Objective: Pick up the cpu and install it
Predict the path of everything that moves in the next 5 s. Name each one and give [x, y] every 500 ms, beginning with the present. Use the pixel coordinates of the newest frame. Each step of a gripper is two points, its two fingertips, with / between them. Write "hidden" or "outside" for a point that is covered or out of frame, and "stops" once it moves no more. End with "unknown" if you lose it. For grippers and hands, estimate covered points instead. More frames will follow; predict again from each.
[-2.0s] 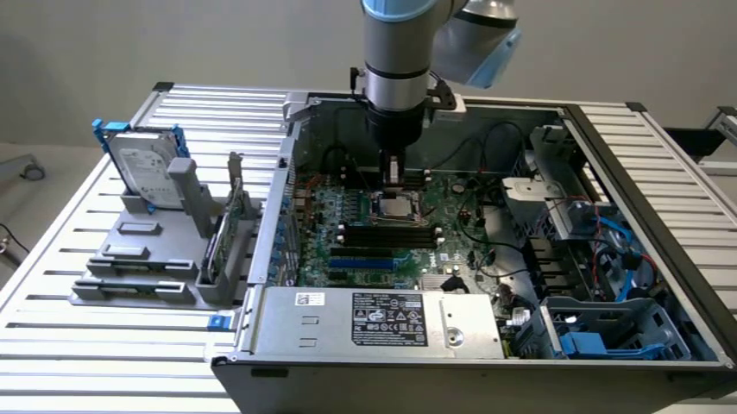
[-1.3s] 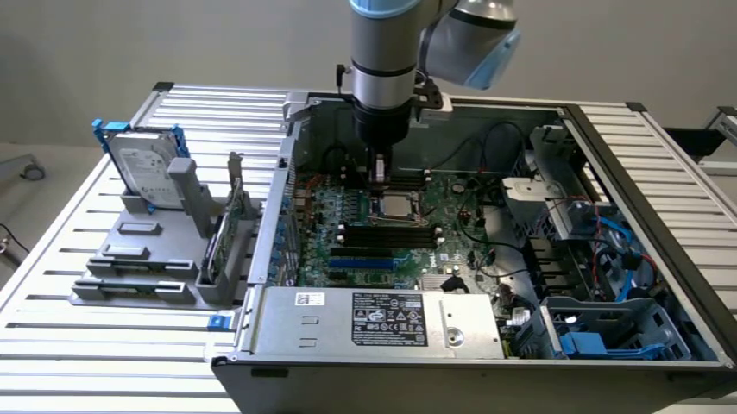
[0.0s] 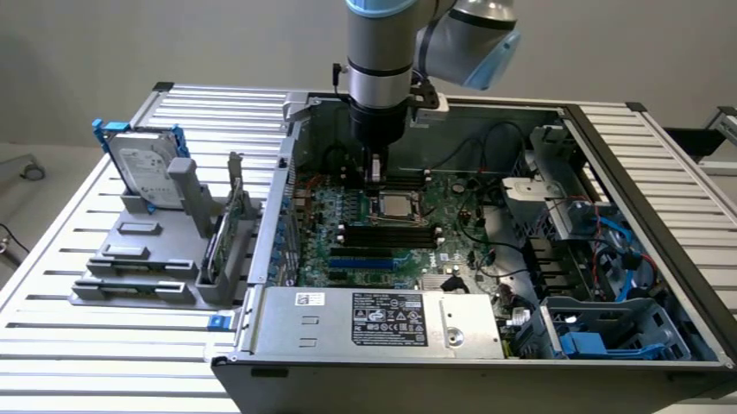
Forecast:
gripper: [373, 194]/[373, 194] [374, 194]/[374, 194] [380, 190]/[380, 190] [393, 187]/[393, 186] [407, 186]/[407, 186] [423, 184]/[423, 184] [438, 180]/[438, 180] [453, 179]/[453, 178] [457, 179]/[457, 179] [456, 184]/[456, 183] [454, 186]/[454, 186]

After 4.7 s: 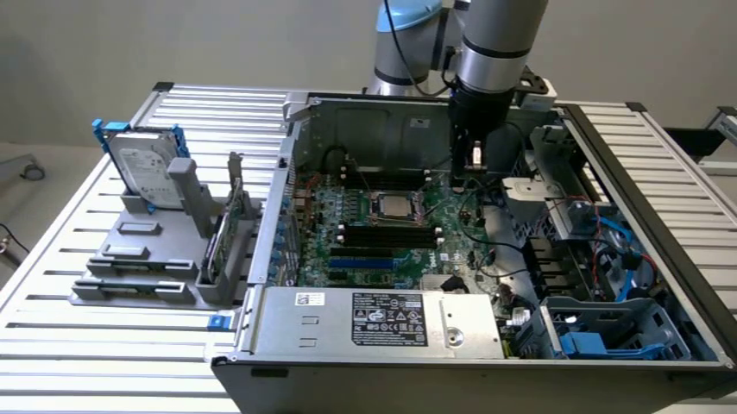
metal CPU socket load plate: [433, 201] [429, 198] [426, 196] [422, 193] [418, 194] [414, 194] [409, 195] [405, 196] [402, 197] stops
gripper: [456, 185]/[456, 185] [452, 186]/[452, 186] [443, 185]/[443, 185] [432, 185]/[432, 185] [423, 185]/[423, 185] [414, 185]/[414, 185] [404, 186]/[404, 185] [394, 186]/[394, 186] [387, 187]/[387, 187] [384, 190]/[384, 190] [380, 193]/[380, 192]

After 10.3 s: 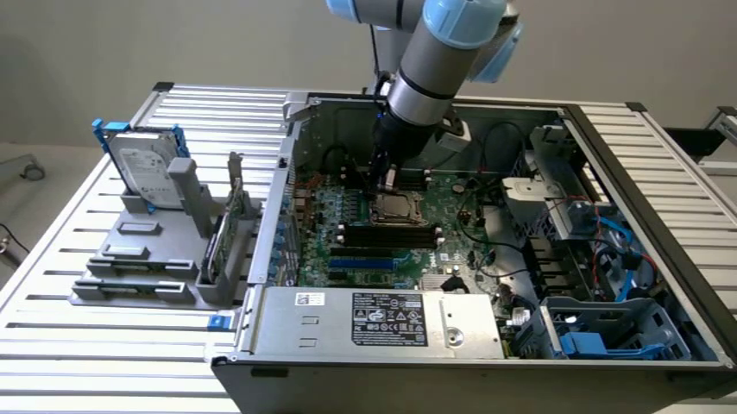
gripper: [368, 198]/[368, 197] [365, 193]/[365, 192] [361, 189]/[361, 188] [354, 186]/[354, 186] [347, 184]/[347, 183] [342, 182]/[342, 182] [338, 181]/[338, 180] [339, 180]/[339, 179] [340, 178]/[340, 178] [341, 174]/[341, 174] [343, 172]/[343, 172]

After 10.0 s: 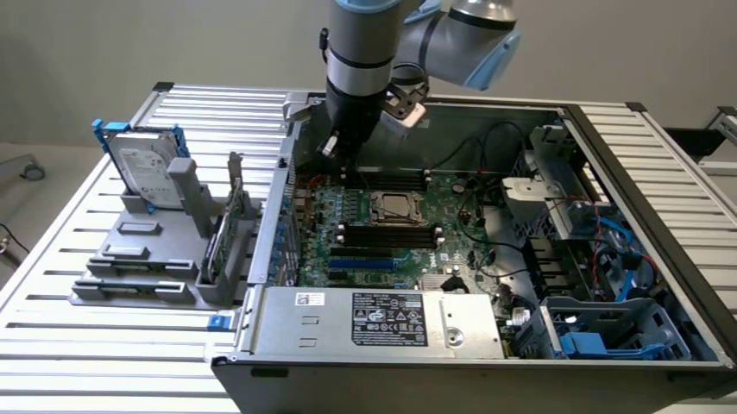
thin metal socket lever: [365, 178] [377, 178] [386, 179] stops
gripper: [348, 166]/[348, 165] [351, 164]/[351, 164] [354, 164]/[354, 164] [356, 166]/[356, 166] [360, 169]/[360, 169] [365, 170]/[365, 170] [368, 172]/[368, 171] [370, 173]/[370, 173] [373, 175]/[373, 175] stops

